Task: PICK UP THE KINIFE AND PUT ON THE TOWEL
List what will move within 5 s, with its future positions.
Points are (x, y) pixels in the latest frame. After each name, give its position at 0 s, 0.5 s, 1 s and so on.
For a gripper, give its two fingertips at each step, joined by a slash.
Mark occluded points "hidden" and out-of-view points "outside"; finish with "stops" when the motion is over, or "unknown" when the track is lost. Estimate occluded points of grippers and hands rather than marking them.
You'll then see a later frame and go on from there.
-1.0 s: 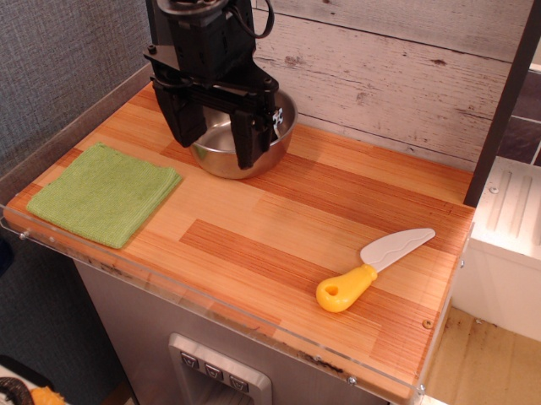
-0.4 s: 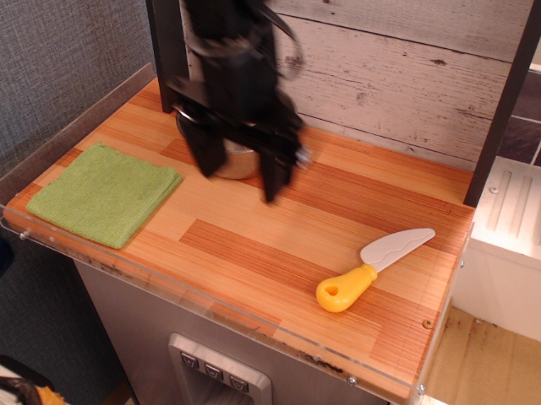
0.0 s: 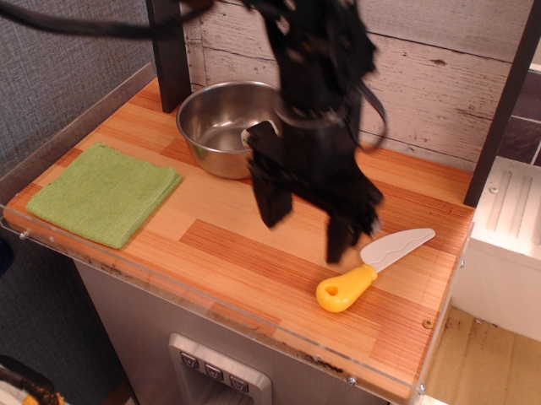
yellow-handled toy knife: (371, 268) (371, 268) (371, 268) (370, 267) (378, 255) (268, 142) (106, 107) (63, 133) (79, 158) (101, 177) (106, 183)
black robot gripper: (277, 222)/(336, 260) (298, 266)/(355, 303) (307, 292)/(362, 332) (317, 298)/(355, 325) (324, 284)/(357, 311) (203, 184)/(241, 200) (48, 152)/(84, 163) (11, 170)/(37, 180) (25, 192)/(51, 202) (50, 206)/(76, 218) (47, 195)/(89, 213)

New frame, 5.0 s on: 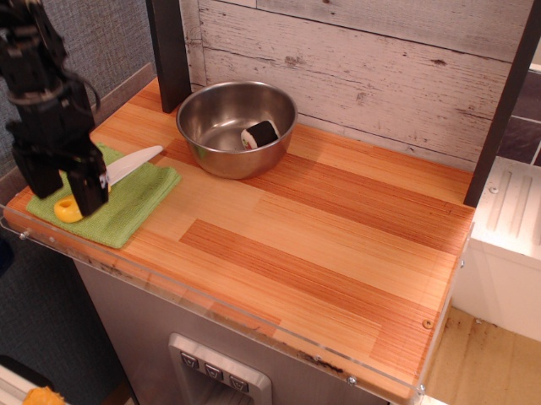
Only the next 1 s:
black robot gripper: (47, 195)/(89, 213) (67, 176)/(112, 198) (86, 157)/(136, 184)

